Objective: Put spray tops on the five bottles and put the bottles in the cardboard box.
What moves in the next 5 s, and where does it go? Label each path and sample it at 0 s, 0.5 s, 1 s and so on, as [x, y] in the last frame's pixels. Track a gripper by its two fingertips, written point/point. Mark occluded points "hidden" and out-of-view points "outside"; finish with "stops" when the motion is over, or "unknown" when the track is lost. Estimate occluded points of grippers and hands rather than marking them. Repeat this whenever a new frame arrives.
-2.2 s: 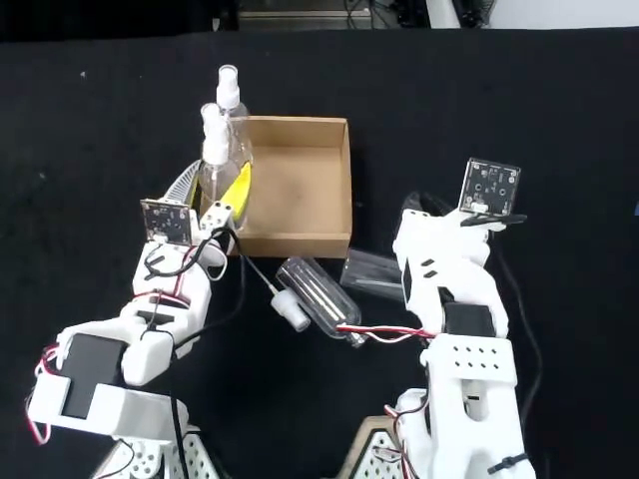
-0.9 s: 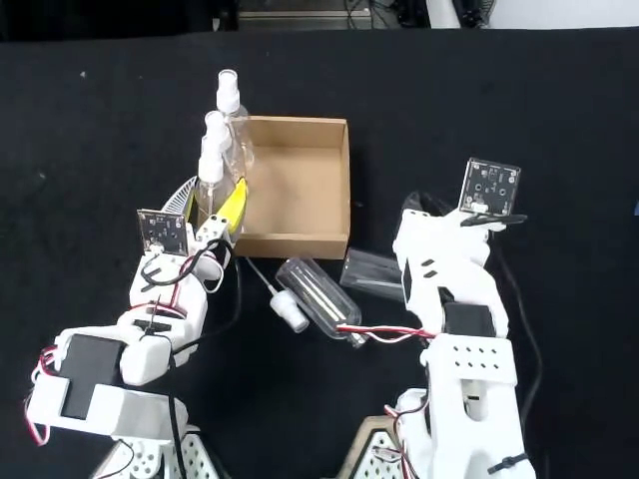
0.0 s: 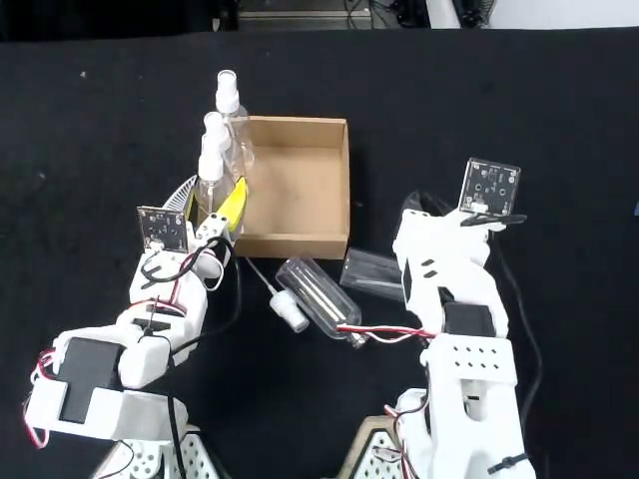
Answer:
clear bottle with white spray top: [215, 183] [224, 190] stops
clear plastic bottle: [392, 278] [392, 278] [392, 278] [392, 278] [392, 278] [392, 278] [392, 278] [392, 278] [392, 278] [392, 278] [417, 277]
left gripper: [197, 176]/[244, 177] [199, 187]/[259, 193] [195, 183]/[258, 188] [187, 190]/[253, 195] [185, 218]/[253, 226] [187, 259]/[257, 272] [142, 251]/[214, 252] [126, 249]/[198, 246] [129, 253]/[199, 249] stops
right gripper: [412, 195]/[429, 197] [412, 195]/[429, 197] [412, 195]/[429, 197] [412, 195]/[429, 197] [412, 195]/[429, 197] [412, 195]/[429, 197] [409, 227]/[436, 223] [400, 255]/[428, 238] [387, 281]/[408, 245] [387, 295]/[402, 256] [410, 294]/[429, 258]

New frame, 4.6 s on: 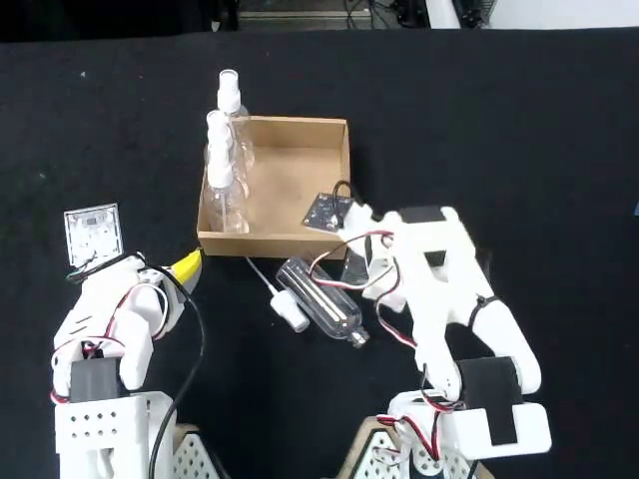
clear plastic bottle: [392, 278] [423, 276] [470, 251] [481, 241] [500, 250] [519, 260] [528, 278] [528, 298] [525, 309] [524, 319] [526, 331]
right gripper: [387, 297]/[401, 258] [415, 293]/[435, 258] [458, 247]/[490, 253] [470, 225]/[498, 254] [489, 235]/[517, 264] [508, 245]/[536, 274] [515, 264]/[546, 289] [514, 286]/[548, 307] [513, 295]/[545, 319] [517, 319]/[540, 317] [524, 349]/[539, 312]

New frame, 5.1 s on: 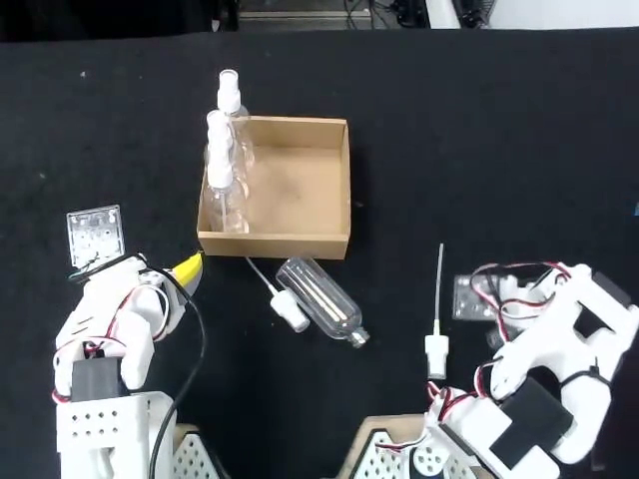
clear plastic bottle: [529, 333] hidden hidden [547, 339] stops
right gripper: [525, 351]/[543, 315] [521, 339]/[561, 315] [489, 321]/[530, 299] [457, 302]/[499, 282] [431, 340]/[469, 321] [426, 357]/[461, 340] [433, 353]/[467, 339] [446, 339]/[477, 327] [441, 341]/[469, 334] [445, 340]/[467, 335] [443, 317]/[463, 315]

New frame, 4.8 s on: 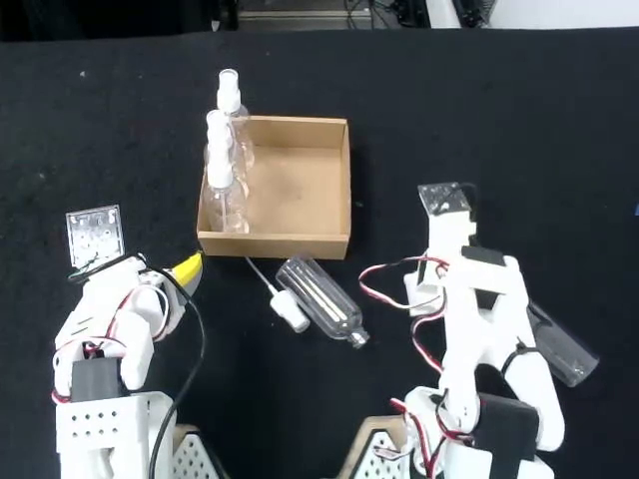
clear plastic bottle: [547, 339] [547, 339] [547, 339] [547, 339] [547, 339] [547, 339] [547, 339] [547, 339] [547, 339] [548, 337] [551, 326]
white spray top with tube: hidden [440, 237] [396, 248] hidden hidden hidden [272, 327] stops
left gripper: [132, 255]/[202, 252] [132, 255]/[202, 252] [111, 255]/[178, 248] [90, 257]/[155, 242] [70, 258]/[134, 234] [54, 259]/[118, 229] stops
right gripper: [447, 337]/[466, 335] [437, 286]/[457, 285] [403, 285]/[421, 276] [357, 309]/[377, 296] [310, 336]/[334, 320] [308, 349]/[336, 330] [465, 318]/[499, 295] [522, 333]/[558, 305] [535, 350]/[569, 321] [535, 352]/[568, 323] [533, 337]/[569, 313]

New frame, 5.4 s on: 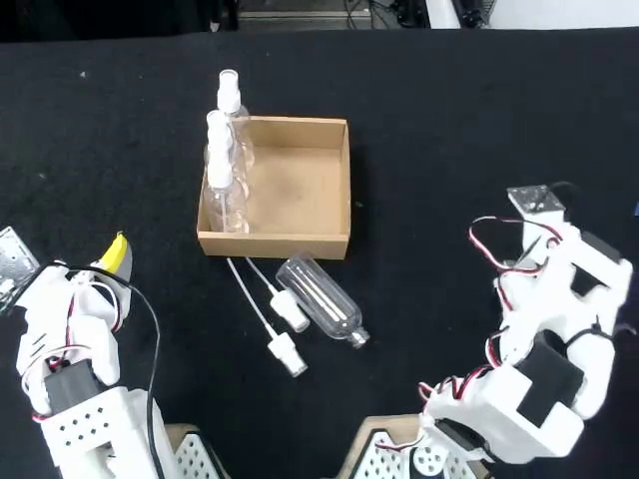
clear plastic bottle: hidden hidden hidden hidden [525, 297] [472, 254] [460, 250] [495, 262] [502, 266] stops
left gripper: [57, 261]/[121, 233] [57, 261]/[121, 233] [57, 261]/[121, 233] [57, 261]/[121, 233] [57, 261]/[121, 233] [83, 256]/[149, 236] [162, 289]/[212, 306] [250, 336]/[271, 382] [280, 342]/[295, 391] stops
right gripper: [525, 322]/[563, 305] [523, 318]/[561, 301] [517, 315]/[555, 299] [512, 313]/[550, 297] [508, 303]/[546, 287] [454, 250]/[493, 249] [442, 241]/[480, 252] [479, 249]/[511, 273] [487, 252]/[518, 279] stops

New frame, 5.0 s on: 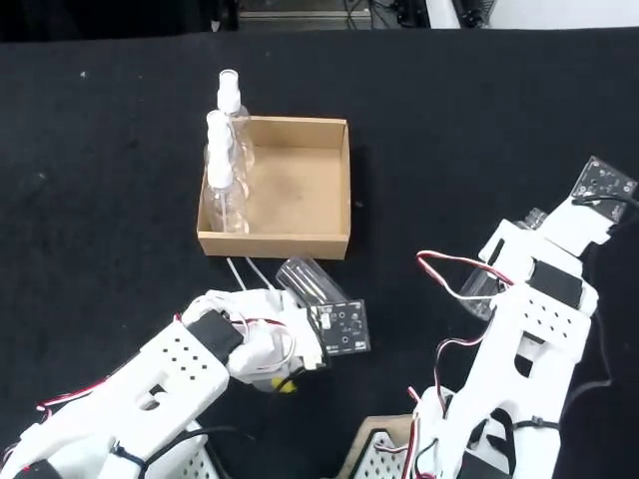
white spray top with tube: [272, 327] [270, 328] [265, 331] [259, 336] [257, 338] [257, 338] [257, 338] [256, 340] [255, 341] [243, 324] hidden
left gripper: [284, 341]/[297, 389] [282, 344]/[292, 390] [280, 347]/[286, 393] [278, 350]/[281, 387] [278, 348]/[279, 388] [280, 344]/[285, 385] [281, 346]/[284, 388] [280, 351]/[281, 387] [280, 355]/[279, 385] [266, 343]/[263, 370] [165, 285]/[186, 297]

